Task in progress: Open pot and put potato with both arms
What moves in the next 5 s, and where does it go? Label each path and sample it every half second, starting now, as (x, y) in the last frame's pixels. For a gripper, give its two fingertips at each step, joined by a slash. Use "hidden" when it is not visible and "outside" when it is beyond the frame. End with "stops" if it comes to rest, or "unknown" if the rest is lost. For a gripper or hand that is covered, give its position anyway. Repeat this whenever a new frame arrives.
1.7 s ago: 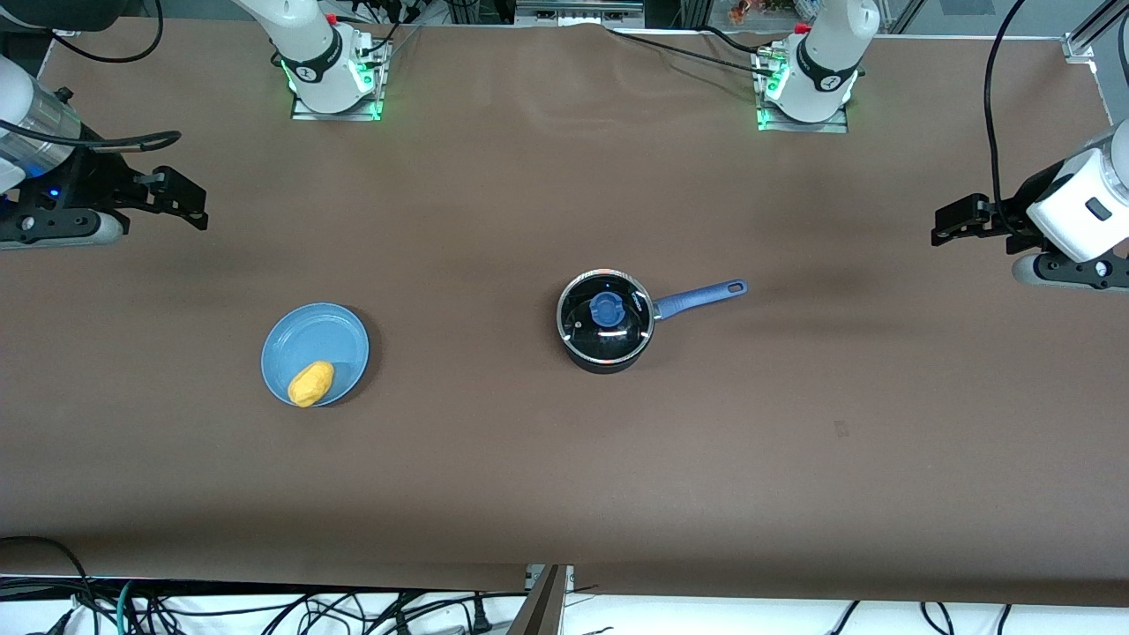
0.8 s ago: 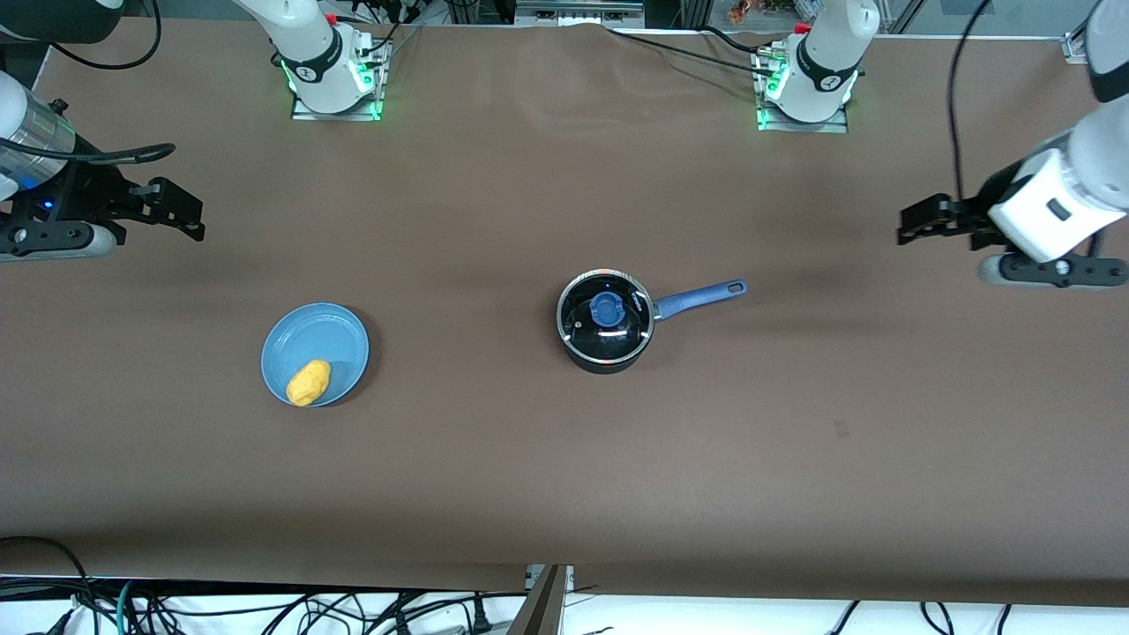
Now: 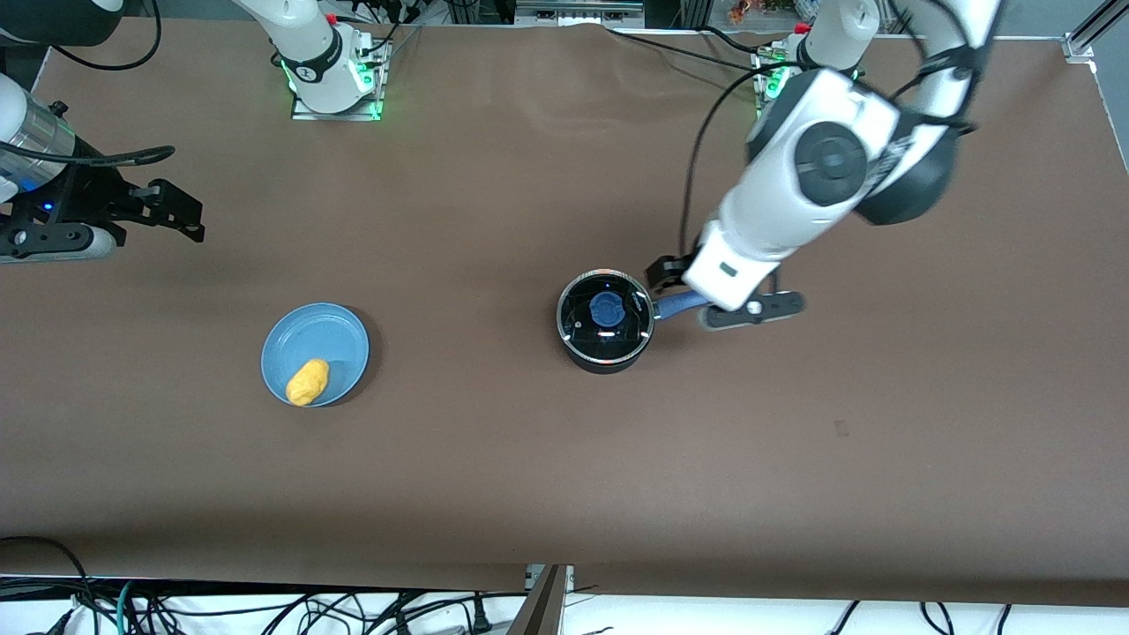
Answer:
glass lid with blue knob: (605, 316) (605, 316) (605, 316) (605, 316) (605, 316) (605, 316) (605, 316) (602, 317) (599, 319) (663, 337) (739, 358)
robot's left gripper: (660, 287)/(716, 278) (603, 306)/(655, 297) (584, 305)/(635, 301) (579, 306)/(630, 308) (579, 302)/(629, 307) (582, 301)/(632, 307) (580, 303)/(625, 308) (587, 306)/(617, 309) (589, 307)/(618, 310) (620, 313)/(652, 316) (741, 344)/(773, 350)
robot's right gripper: (126, 239)/(198, 236) (126, 240)/(198, 236) (125, 241)/(197, 237) (101, 238)/(173, 238) (85, 230)/(157, 232) (70, 228)/(145, 230) (71, 231)/(145, 233) (76, 225)/(148, 227) (84, 227)/(155, 228) (91, 232)/(160, 234) (159, 277)/(221, 277)

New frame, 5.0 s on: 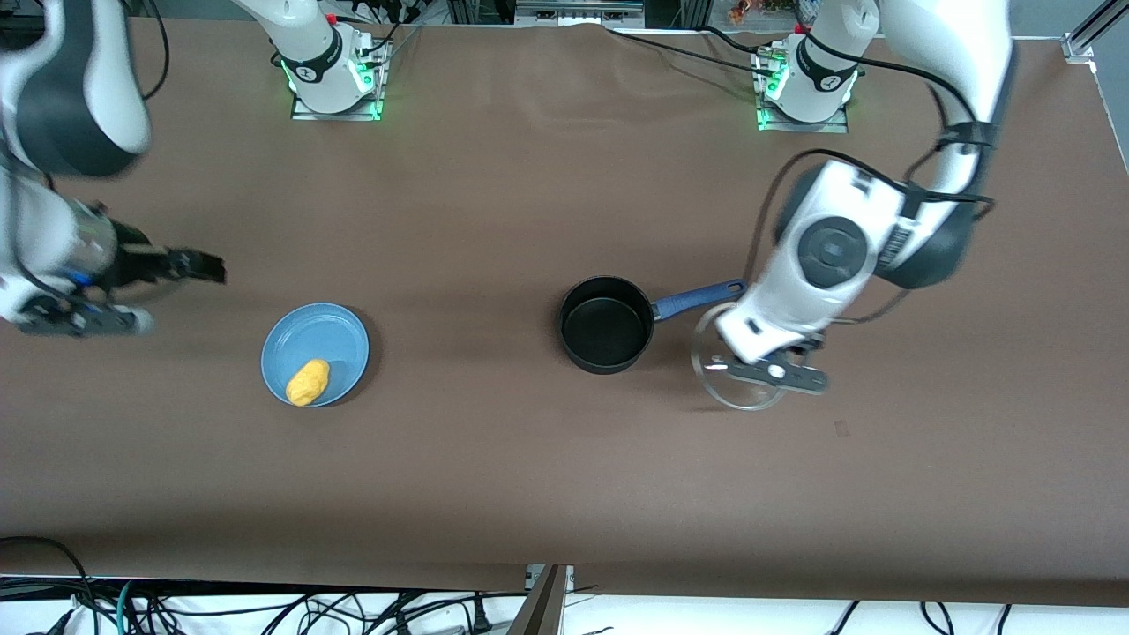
glass lid with blue knob: (739, 358) (846, 364) (881, 364) (904, 364) stops
yellow potato: (310, 383) (310, 383) (310, 382) (309, 381) (377, 371) (473, 357) (576, 336) (636, 321) (622, 333) stops
robot's left gripper: (741, 344)/(773, 350) (848, 356)/(880, 365) (900, 344)/(930, 353) (905, 340)/(938, 350) (900, 329)/(952, 344) (897, 317)/(954, 326) (929, 269)/(995, 275) (926, 264)/(991, 263) (923, 265)/(989, 264) (918, 266)/(983, 266) (913, 267)/(979, 267)
robot's right gripper: (159, 277)/(221, 277) (224, 338)/(278, 338) (253, 379)/(302, 382) (279, 386)/(321, 391) (300, 386)/(328, 391) (402, 362)/(429, 376) (572, 335)/(592, 356) (609, 310)/(634, 338) (506, 336)/(543, 368) (331, 334)/(379, 361) (159, 257)/(219, 268)

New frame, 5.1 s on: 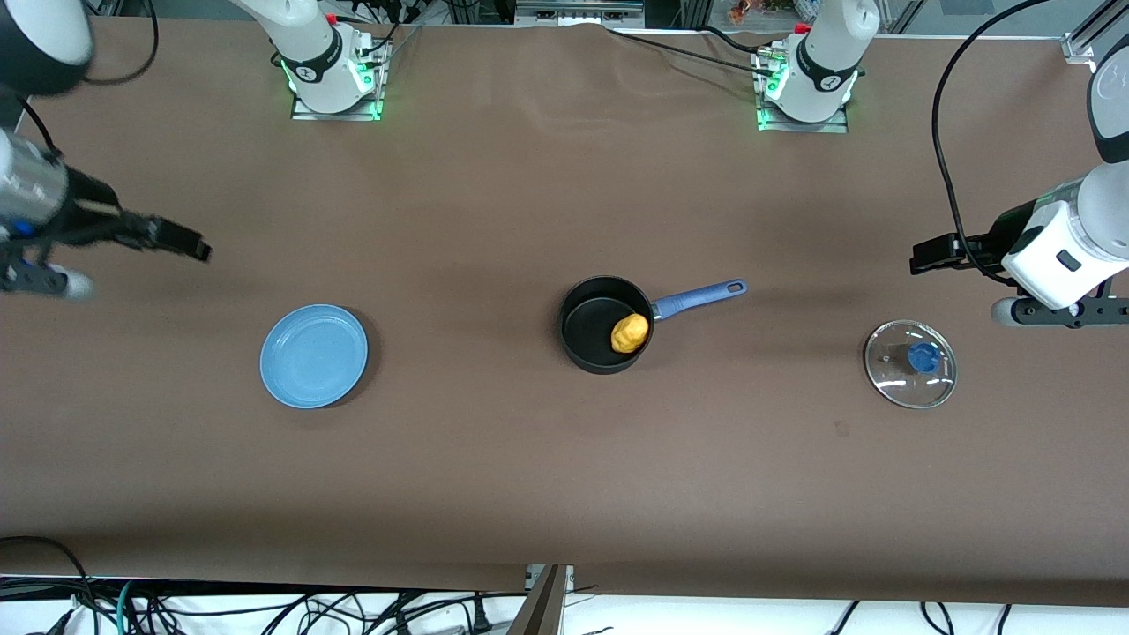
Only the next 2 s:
robot's right gripper: (146, 243)/(205, 254) (140, 224)/(202, 231) (127, 232)/(193, 237) (111, 238)/(178, 245) (112, 240)/(179, 246)

